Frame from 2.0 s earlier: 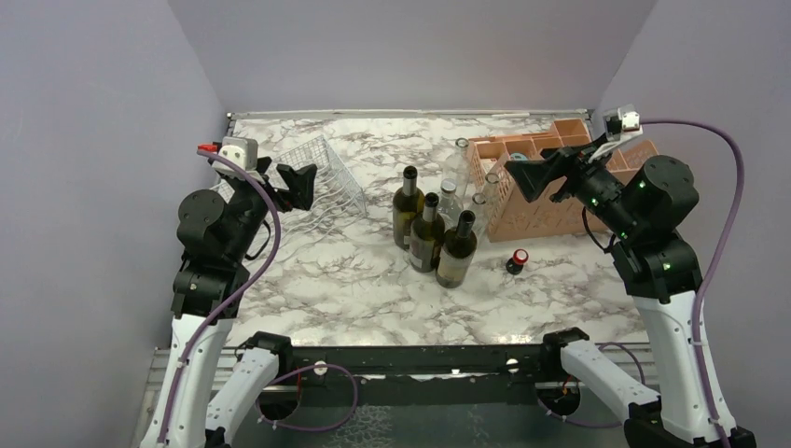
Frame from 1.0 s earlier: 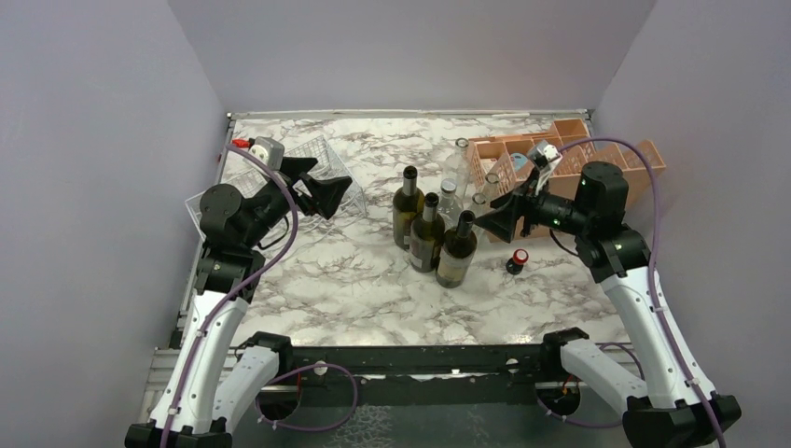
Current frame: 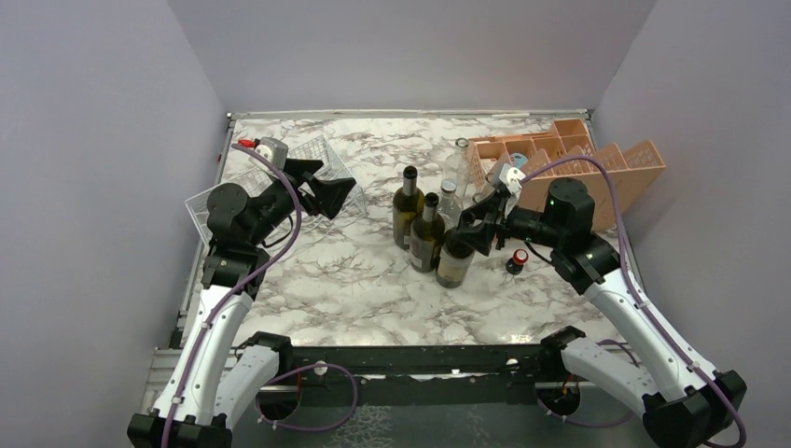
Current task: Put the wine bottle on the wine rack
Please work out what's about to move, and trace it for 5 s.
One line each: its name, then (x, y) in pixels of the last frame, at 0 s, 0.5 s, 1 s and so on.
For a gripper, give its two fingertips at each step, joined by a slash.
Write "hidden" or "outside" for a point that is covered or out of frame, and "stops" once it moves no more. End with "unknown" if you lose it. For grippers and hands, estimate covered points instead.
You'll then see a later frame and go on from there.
dark wine bottle with cream label: (456, 252) (450, 262) (438, 273) (426, 277) (426, 277) (421, 274) (415, 264) (408, 249) (399, 223) (368, 198) (356, 191)
robot's left gripper: (322, 160)/(353, 177) (330, 162)/(358, 181) (385, 219)/(399, 251) (409, 253)/(418, 288) (415, 257)/(424, 291) (419, 260)/(425, 298) (418, 252)/(424, 287) (409, 241)/(421, 274) (394, 202)/(411, 237) (360, 177)/(370, 205) (352, 171)/(355, 195)
robot's right gripper: (453, 233)/(461, 214) (453, 235)/(456, 224) (447, 242)/(447, 231) (437, 236)/(436, 224) (427, 240)/(424, 228) (421, 233)/(418, 221) (419, 215)/(418, 205) (421, 225)/(422, 200) (434, 209)/(442, 179) (443, 207)/(452, 170) (412, 197)/(424, 172)

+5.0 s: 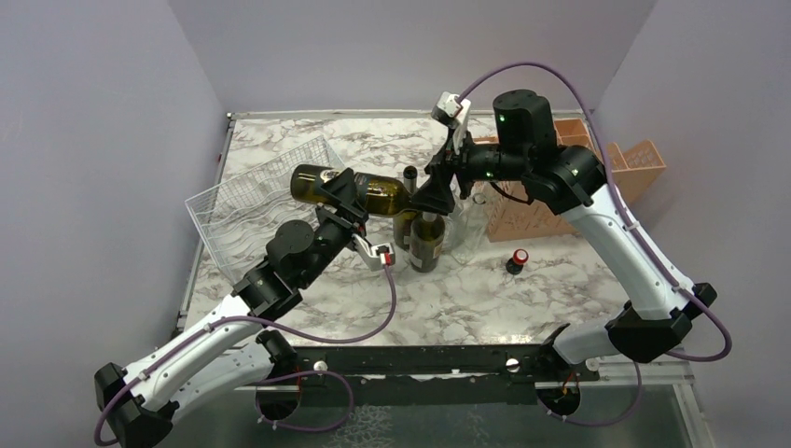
dark wine bottle with cream label: (356, 191) (355, 177) (354, 173) (352, 170) (353, 140) (335, 137) (313, 235) (319, 283) (328, 268) (337, 245) (342, 225)
robot's left gripper: (352, 170)/(355, 195) (354, 155)/(356, 179) (360, 150)/(357, 174) (354, 145)/(353, 172) (327, 147)/(343, 176) (203, 138)/(271, 162) (208, 119)/(268, 124) (216, 134)/(274, 128) (232, 134)/(289, 132) (241, 124)/(299, 124) (275, 115)/(325, 124)
robot's right gripper: (412, 198)/(423, 172) (406, 211)/(416, 188) (404, 213)/(409, 201) (403, 209)/(409, 198) (399, 182)/(407, 173) (366, 189)/(375, 181) (357, 280)/(363, 270) (362, 306)/(367, 297) (366, 300)/(373, 291) (365, 282)/(374, 276) (362, 265)/(371, 260)

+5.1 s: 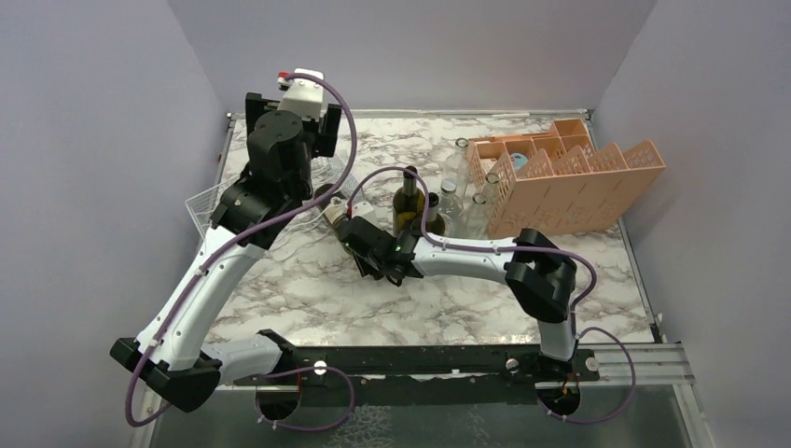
dark wine bottle with cream label: (342, 222) (336, 208) (331, 198) (334, 192) stops
robot's left gripper: (267, 112)/(317, 119) (257, 118)/(304, 116) (259, 125)/(305, 122) (260, 124)/(306, 122) (259, 124)/(305, 122) (238, 108)/(289, 105) (234, 120)/(286, 118) (272, 130)/(318, 138) (289, 127)/(332, 139) (323, 149)/(358, 171) (392, 207)/(402, 246)
robot's right gripper: (361, 262)/(370, 257) (352, 248)/(361, 244) (349, 237)/(358, 232) (349, 228)/(359, 221) (335, 221)/(356, 209) (322, 197)/(346, 184) (372, 173)/(402, 160) (415, 190)/(447, 180) (422, 201)/(435, 196) (421, 205)/(432, 200) (420, 209)/(431, 202)

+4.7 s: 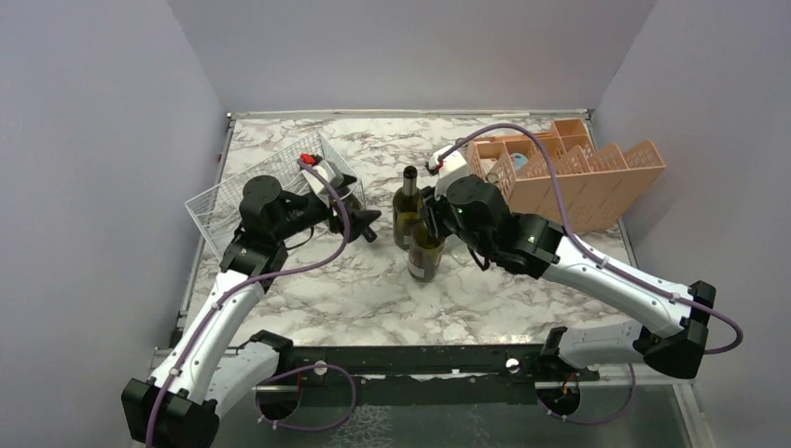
green wine bottle with silver neck: (426, 244) (418, 251) (409, 257) (404, 261) (403, 258) (402, 238) (377, 213) (356, 207) (351, 209) (351, 210) (360, 204)
robot's left gripper: (358, 178)/(380, 210) (404, 226)/(411, 263) (408, 241)/(414, 276) (416, 250)/(417, 289) (416, 247)/(418, 283) (407, 228)/(414, 263) (380, 194)/(385, 227) (365, 184)/(361, 208) (366, 192)/(359, 215) stops
robot's right gripper: (421, 207)/(432, 201) (416, 214)/(426, 207) (406, 221)/(415, 213) (399, 223)/(406, 214) (405, 223)/(412, 212) (413, 225)/(429, 200) (422, 223)/(443, 199) (398, 244)/(415, 228) (391, 249)/(405, 235) (389, 251)/(396, 243) (393, 248)/(402, 241)

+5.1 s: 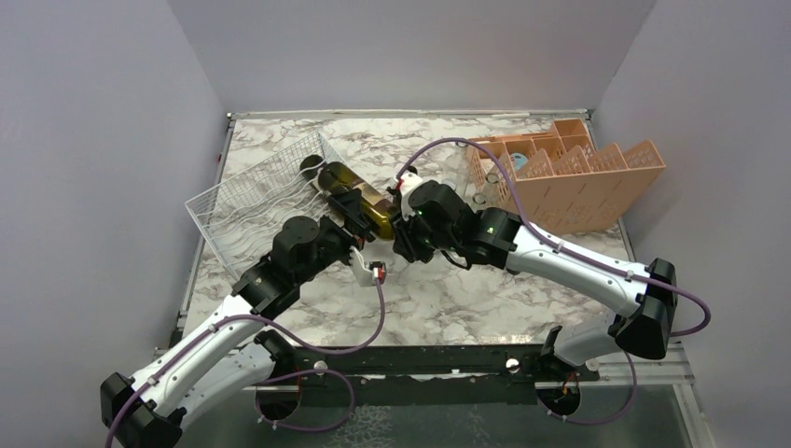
green wine bottle with silver neck: (362, 203) (370, 200) (356, 220) (325, 276) (320, 259) (319, 246) (314, 233) (307, 220) (307, 212) stops
robot's left gripper: (362, 191)/(357, 221) (321, 171)/(343, 205) (289, 141)/(338, 159) (288, 142)/(338, 156) (288, 150)/(337, 163) (291, 150)/(339, 164) (289, 146)/(338, 160) (289, 142)/(339, 155) (295, 139)/(344, 152) (291, 127)/(342, 141) (283, 121)/(331, 128)
robot's right gripper: (396, 246)/(405, 239) (399, 244)/(408, 238) (387, 261)/(394, 254) (366, 302)/(372, 293) (354, 293)/(360, 285) (349, 281)/(357, 274) (332, 264)/(341, 259) (322, 251)/(331, 246) (313, 238)/(330, 230) (310, 224)/(332, 215) (344, 201)/(369, 193)

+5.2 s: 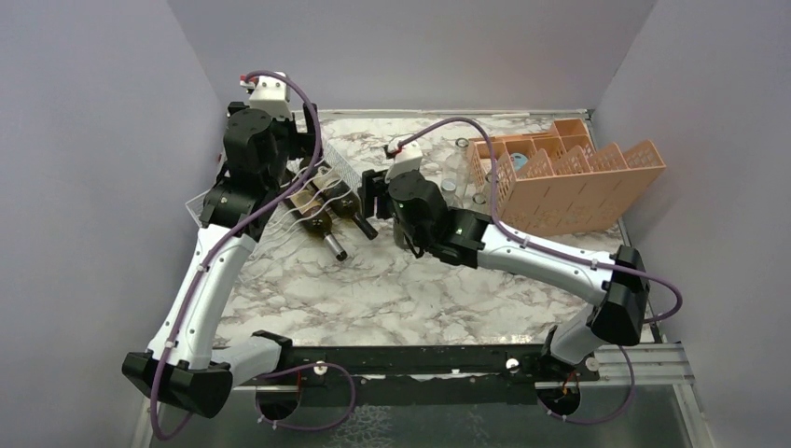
green wine bottle with brown label: (408, 212) (408, 212) (408, 212) (406, 211) (405, 206) (406, 201) (401, 202) (400, 200) (400, 193) (392, 182) (382, 183)
robot's left gripper: (269, 122)/(315, 123) (276, 145)/(315, 140) (284, 143)/(323, 140) (294, 143)/(331, 144) (336, 158)/(364, 171) (376, 192)/(399, 219) (390, 195)/(411, 225) (397, 195)/(413, 223) (388, 182)/(406, 212) (373, 149)/(384, 176) (368, 153)/(370, 176)
robot's right gripper: (361, 187)/(387, 180) (385, 165)/(414, 159) (397, 155)/(428, 149) (392, 177)/(408, 171) (393, 177)/(404, 172) (400, 164)/(412, 159) (397, 166)/(408, 161) (407, 158)/(418, 152) (410, 160)/(437, 145) (426, 175)/(452, 151) (420, 218)/(443, 195)

